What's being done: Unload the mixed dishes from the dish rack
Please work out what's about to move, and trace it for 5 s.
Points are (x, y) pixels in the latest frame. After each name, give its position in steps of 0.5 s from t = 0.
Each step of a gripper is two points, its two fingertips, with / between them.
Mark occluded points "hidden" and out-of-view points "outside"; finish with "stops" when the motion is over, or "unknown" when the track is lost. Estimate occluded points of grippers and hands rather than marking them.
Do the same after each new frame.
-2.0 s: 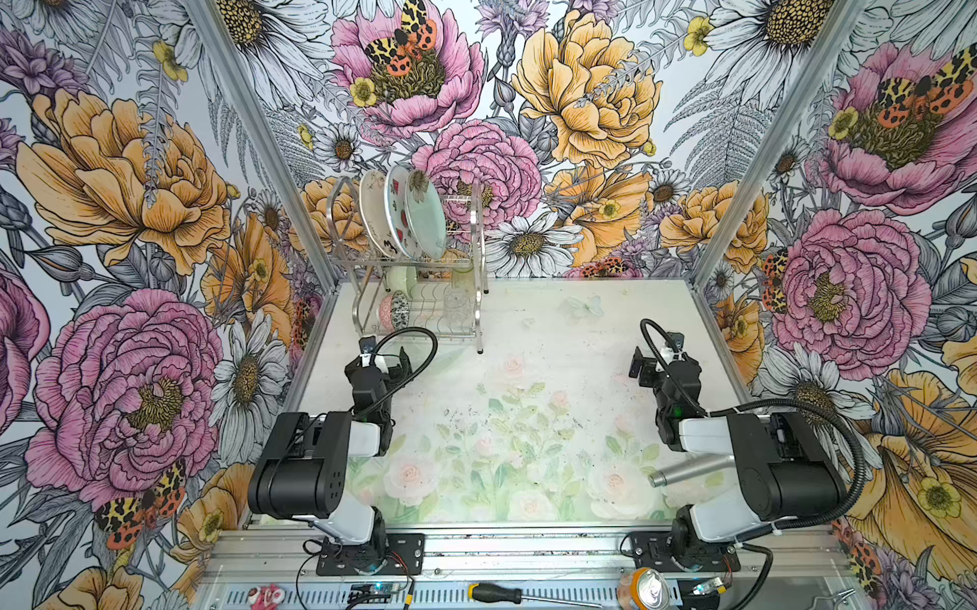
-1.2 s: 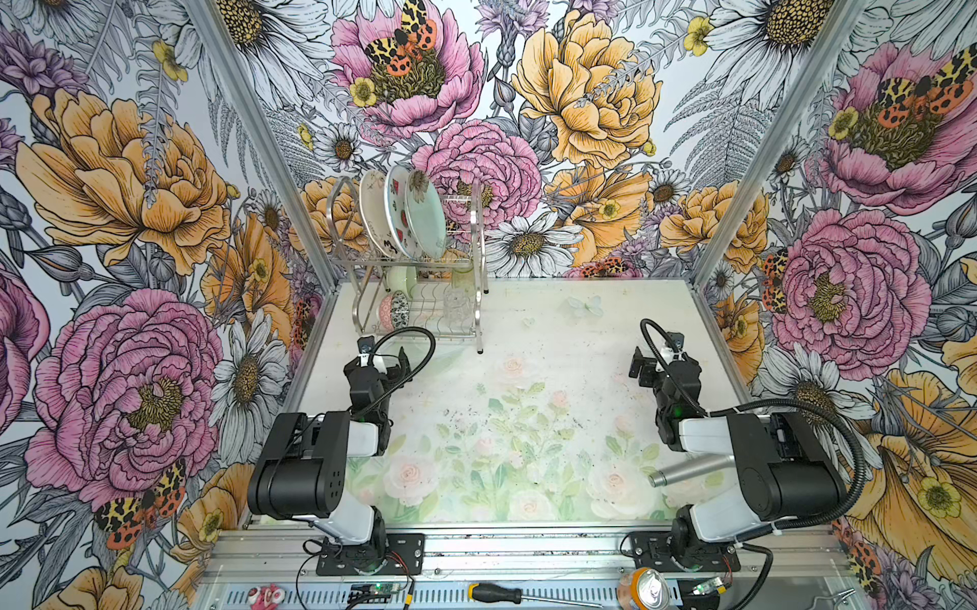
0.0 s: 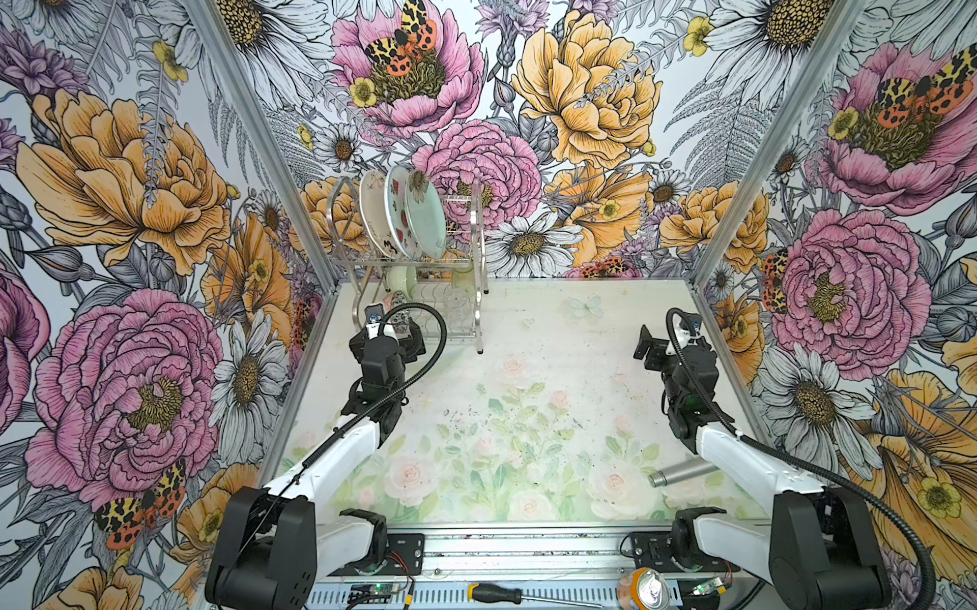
metal two-tier dish rack: (417, 270) (417, 270) (417, 270) (418, 270) (425, 270) (439, 275) stops
pink patterned bowl: (394, 311) (394, 311) (394, 311) (395, 312) (405, 317) (422, 326) stops
robot's left gripper: (369, 328)/(411, 320) (445, 327)/(484, 326) (474, 330)/(509, 330) (480, 326)/(502, 327) (490, 325)/(506, 327) (533, 333)/(543, 335) (544, 339)/(567, 345) (493, 340)/(534, 344) (443, 357)/(484, 351) (412, 366)/(451, 354) (407, 368)/(446, 356)
robot's right gripper: (643, 328)/(685, 334) (625, 335)/(661, 338) (620, 340)/(653, 344) (622, 340)/(654, 346) (626, 340)/(659, 348) (631, 341)/(664, 351) (625, 344)/(657, 352) (577, 343)/(605, 342) (535, 330)/(559, 326) (517, 321)/(530, 319) (511, 314)/(522, 313)

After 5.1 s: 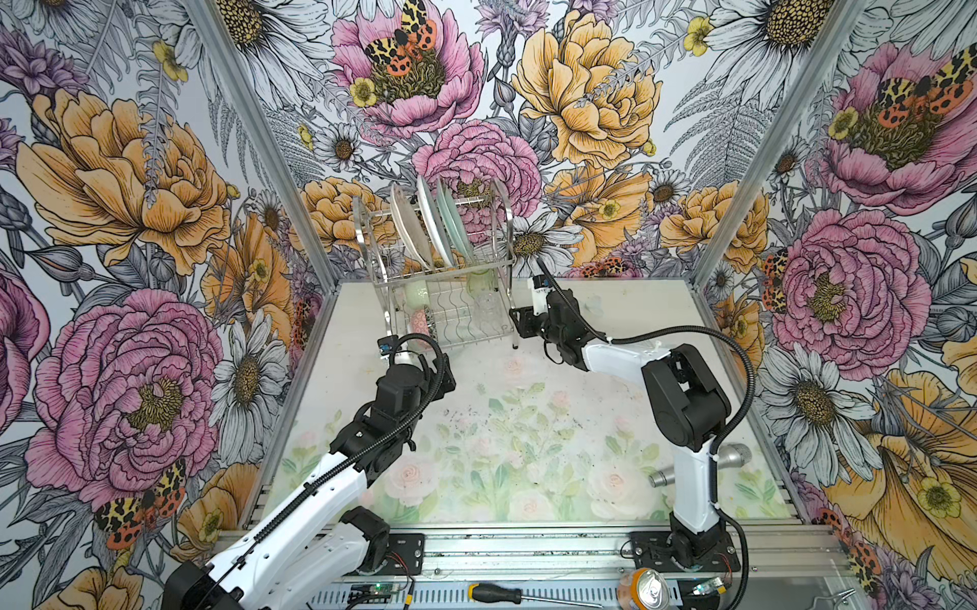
metal two-tier dish rack: (438, 276) (438, 276) (443, 276) (449, 277) (470, 284) (496, 294) (520, 307) (542, 318) (554, 320) (568, 323) (563, 323)
pink patterned bowl: (423, 326) (423, 326) (424, 326) (429, 328) (444, 335) (465, 346) (483, 359) (502, 369) (510, 372) (519, 374) (519, 374)
robot's right gripper: (510, 311)/(521, 310) (505, 311)/(516, 310) (508, 310)/(514, 309) (514, 312)/(519, 311) (532, 325)/(538, 324) (557, 344)/(563, 344) (577, 359)/(583, 359) (599, 369)/(604, 369) (608, 371)/(614, 370) (619, 374)/(624, 374) (617, 374)/(638, 378)

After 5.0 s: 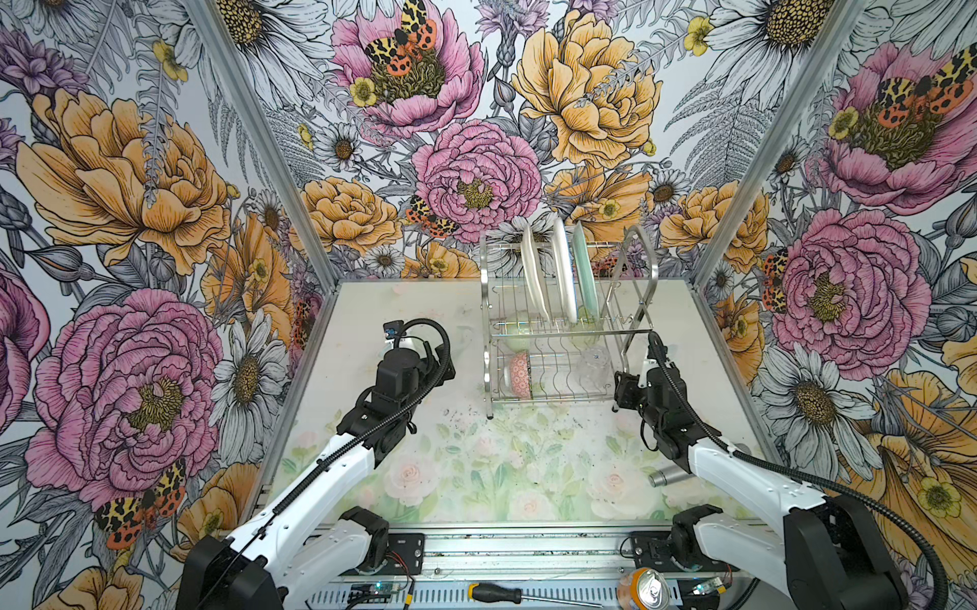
metal two-tier dish rack: (563, 323) (550, 323) (537, 322) (538, 322) (548, 322) stops
pink patterned bowl: (519, 374) (510, 373) (497, 371) (496, 371) (506, 372) stops
robot's left gripper: (407, 354)/(447, 345) (408, 355)/(447, 347) (412, 356)/(450, 349) (412, 356)/(451, 349) (410, 356)/(449, 348) (408, 356)/(447, 348) (409, 363)/(447, 354) (409, 371)/(446, 362) (419, 376)/(454, 371) (429, 385)/(462, 385) (435, 381)/(465, 386)
robot's right gripper: (617, 374)/(638, 378) (606, 375)/(626, 376) (578, 387)/(598, 383) (587, 382)/(605, 381) (607, 368)/(622, 369) (607, 364)/(628, 362) (566, 393)/(581, 385) (530, 399)/(542, 390) (516, 389)/(524, 382) (511, 384)/(516, 380) (510, 384)/(514, 381)

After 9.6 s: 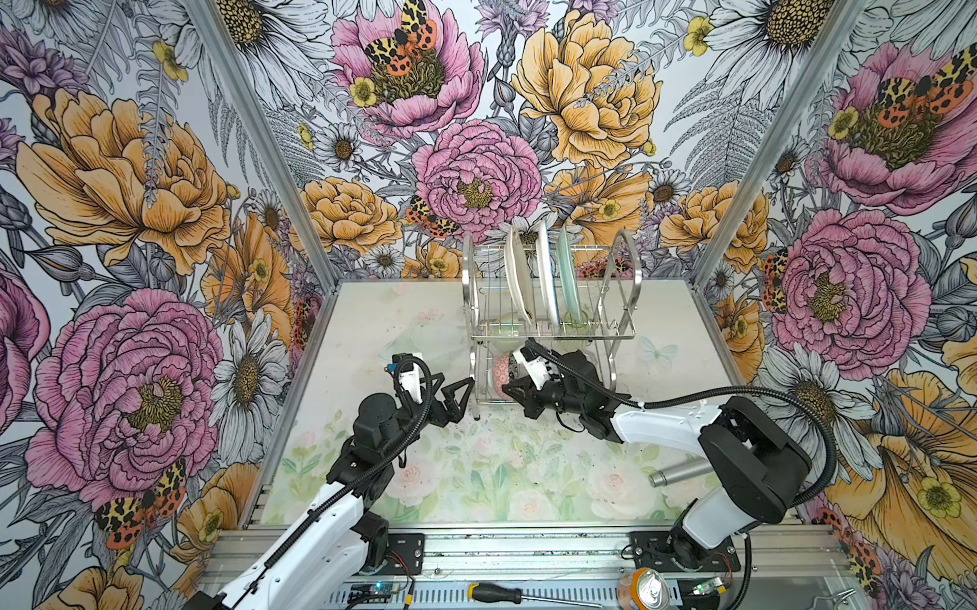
pink patterned bowl: (504, 374) (500, 370) (502, 369) (519, 377) (548, 384) (584, 387) (624, 384) (656, 373) (677, 373) (679, 385) (672, 386)
robot's right gripper: (502, 388)/(504, 387) (497, 384)/(498, 383) (499, 383)/(500, 382) (516, 394)/(517, 392) (544, 403)/(545, 402) (580, 406)/(582, 405) (611, 398)/(613, 397) (642, 380)/(644, 380) (657, 368)/(659, 368) (652, 381)/(654, 382) (651, 375)/(653, 376)

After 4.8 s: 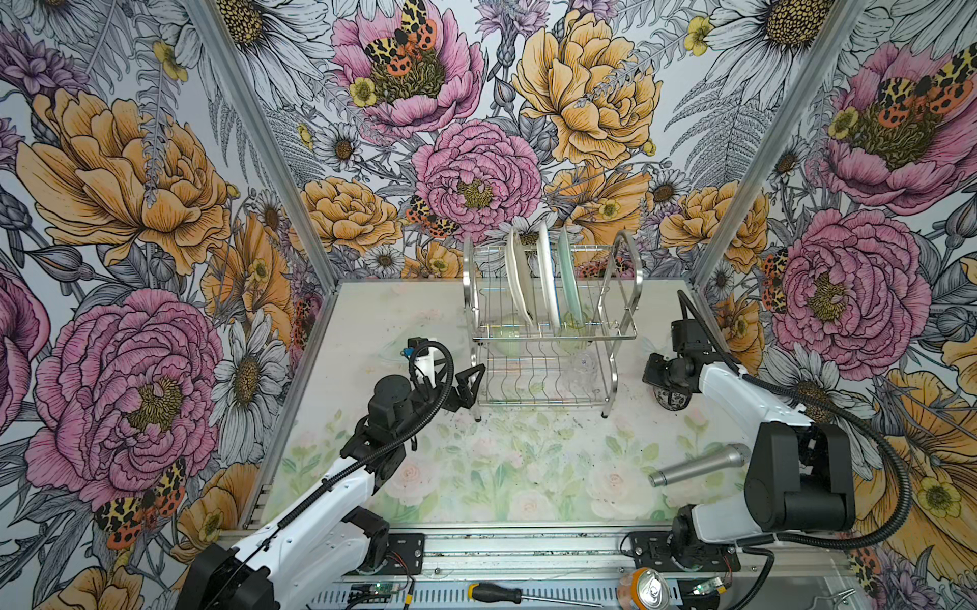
robot's right gripper: (651, 377)/(653, 378) (648, 373)/(655, 376) (642, 370)/(654, 374) (641, 359)/(654, 363) (640, 368)/(662, 375) (605, 380)/(634, 378) (571, 386)/(603, 380) (566, 373)/(601, 368) (562, 370)/(597, 366) stops

